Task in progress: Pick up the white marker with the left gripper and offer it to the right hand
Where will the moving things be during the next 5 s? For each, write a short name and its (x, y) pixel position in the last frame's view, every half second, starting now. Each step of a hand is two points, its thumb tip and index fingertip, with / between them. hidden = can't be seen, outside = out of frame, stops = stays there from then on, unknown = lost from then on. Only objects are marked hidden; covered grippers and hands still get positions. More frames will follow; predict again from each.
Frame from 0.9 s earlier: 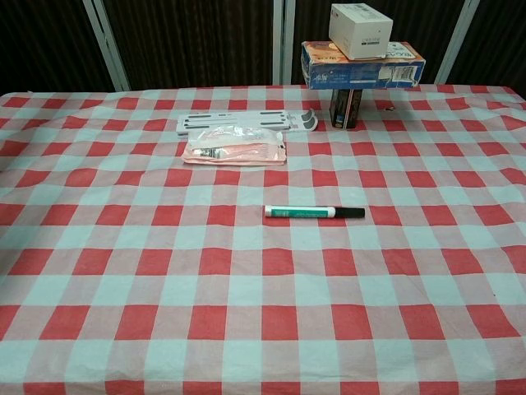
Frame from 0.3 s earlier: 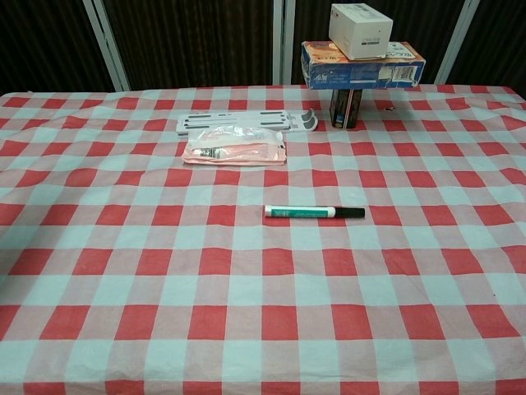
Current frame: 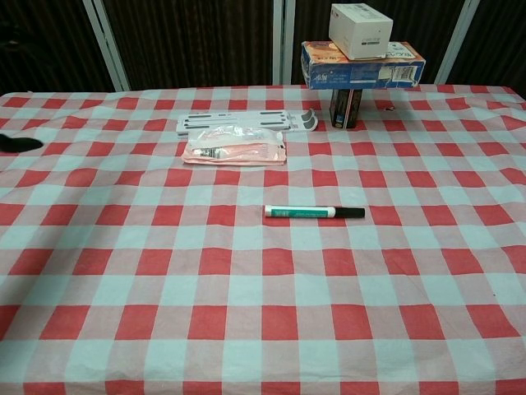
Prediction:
white and green marker: (306, 212) (306, 212) (306, 212) (306, 212) (306, 212) (306, 212) (306, 212) (304, 211) (307, 204) (324, 184) (328, 170)
black marker cap: (350, 212) (350, 212) (350, 212) (350, 212) (350, 212) (350, 212) (350, 212) (348, 210) (350, 197) (369, 174) (374, 162)
left robot hand: (41, 145)/(38, 59) (157, 158)/(164, 102) (233, 183)/(245, 148) (259, 201)/(269, 169) (280, 210)/(288, 180) (283, 218)/(290, 191) (278, 224)/(285, 200) (275, 225)/(281, 206) (278, 218)/(282, 201) (297, 200)/(297, 184) (300, 187)/(299, 169)

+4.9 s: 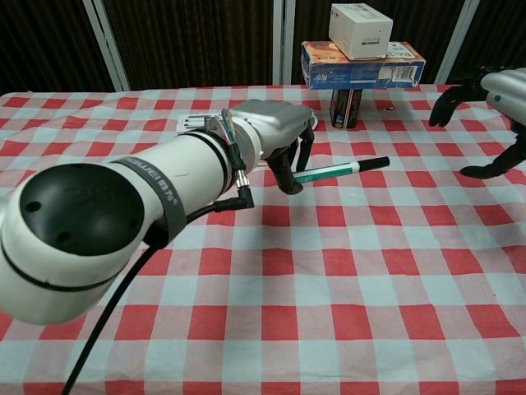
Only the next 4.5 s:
white and green marker: (327, 172) (330, 160) (329, 151) (326, 148) (325, 145) (307, 145) (282, 153) (254, 181) (249, 196) (249, 197)
black marker cap: (373, 164) (377, 153) (377, 143) (373, 141) (374, 138) (390, 138) (407, 145) (411, 175) (410, 198) (408, 196)
left robot hand: (300, 189)/(299, 171) (302, 177)/(301, 160) (300, 168)/(299, 150) (297, 164)/(296, 147) (296, 161)/(294, 145) (278, 161)/(277, 144) (253, 168)/(254, 150) (223, 191)/(230, 168) (191, 177)/(209, 134) (111, 102)/(120, 43)
right robot hand: (462, 171)/(441, 124) (408, 156)/(394, 118) (384, 154)/(375, 127) (373, 154)/(367, 133) (370, 147)/(370, 135) (385, 146)/(390, 137) (402, 153)/(410, 145) (408, 182)/(411, 168) (432, 195)/(421, 146) (504, 166)/(516, 89)

